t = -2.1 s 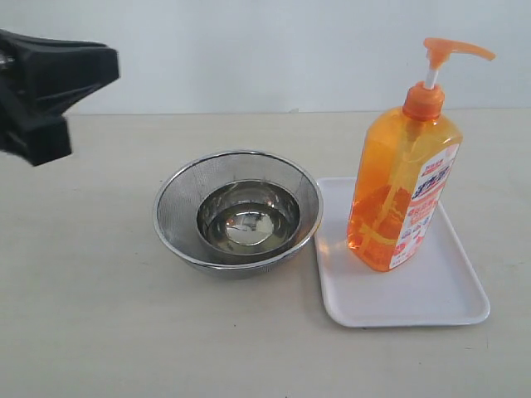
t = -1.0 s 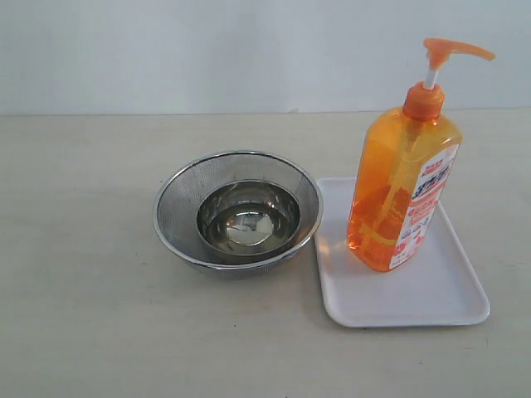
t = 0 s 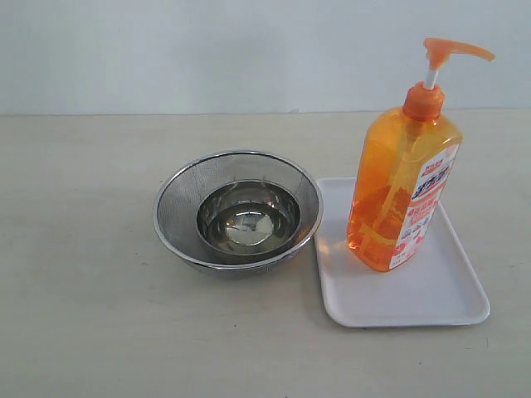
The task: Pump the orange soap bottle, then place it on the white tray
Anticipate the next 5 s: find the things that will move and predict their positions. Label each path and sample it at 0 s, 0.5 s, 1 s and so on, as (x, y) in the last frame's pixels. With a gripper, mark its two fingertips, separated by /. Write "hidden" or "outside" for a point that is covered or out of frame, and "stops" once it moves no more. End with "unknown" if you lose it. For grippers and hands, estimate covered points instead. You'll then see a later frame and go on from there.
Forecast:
robot's right gripper: outside outside outside outside outside outside outside outside outside (448, 82)/(448, 82) (453, 106)/(457, 106)

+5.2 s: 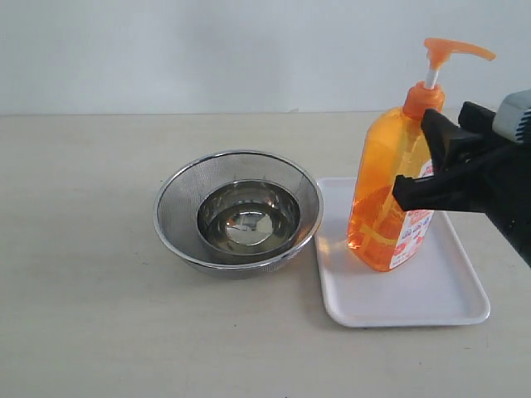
orange soap pump bottle: (403, 177) (403, 177) (403, 177) (403, 177) (403, 177) (402, 177) (399, 176) (401, 178) (400, 178) (400, 174) (394, 156)
robot's right gripper: (422, 115)/(467, 106) (405, 103)/(478, 93) (403, 105)/(466, 99) (418, 102)/(441, 99) (404, 90)/(477, 87) (377, 106)/(444, 99) (395, 97)/(431, 94) (394, 96)/(431, 90) (377, 97)/(413, 85) (390, 94)/(423, 83) (392, 75)/(418, 62)

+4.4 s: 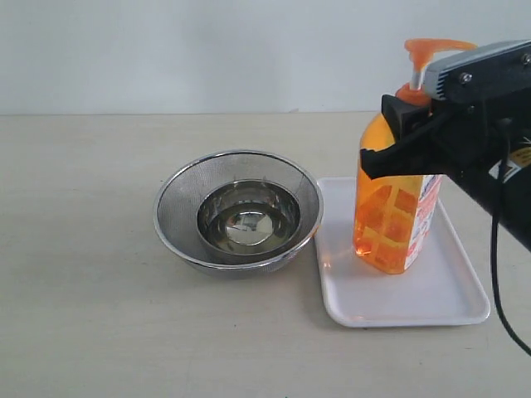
orange soap pump bottle: (402, 177) (395, 159) (394, 159) (393, 162) (397, 170) (404, 178) (405, 175) stops
robot's right gripper: (387, 97)/(421, 85) (383, 82)/(411, 69) (386, 87)/(406, 68) (370, 94)/(386, 75) (394, 89)/(408, 70) (389, 105)/(401, 87) (393, 104)/(404, 86) (393, 104)/(405, 86) (391, 97)/(413, 74) (387, 95)/(423, 77) (383, 110)/(417, 96)

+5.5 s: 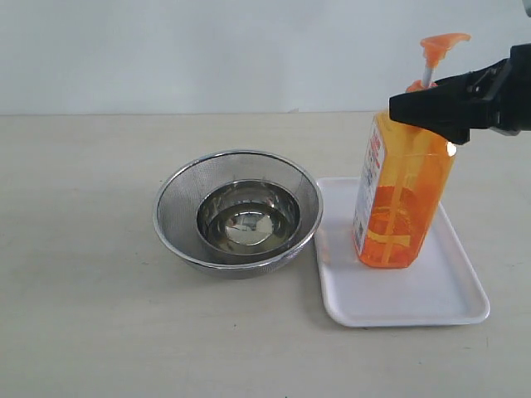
robot's right gripper: (391, 105)/(431, 90) (410, 103)/(460, 93) (423, 107)/(477, 103) (419, 146)/(465, 140) (411, 206)/(450, 193) (406, 230)/(442, 213) (406, 230)/(442, 213) (406, 231)/(443, 211) (409, 263)/(460, 241) (471, 271)/outside (494, 282)/outside

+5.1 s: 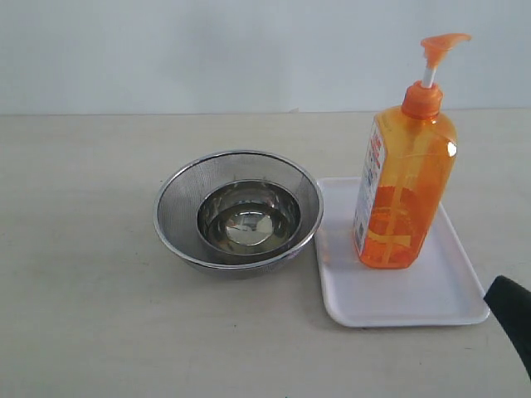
robot's right gripper: (492, 288)/outside (522, 268)/outside outside outside outside outside outside outside stops

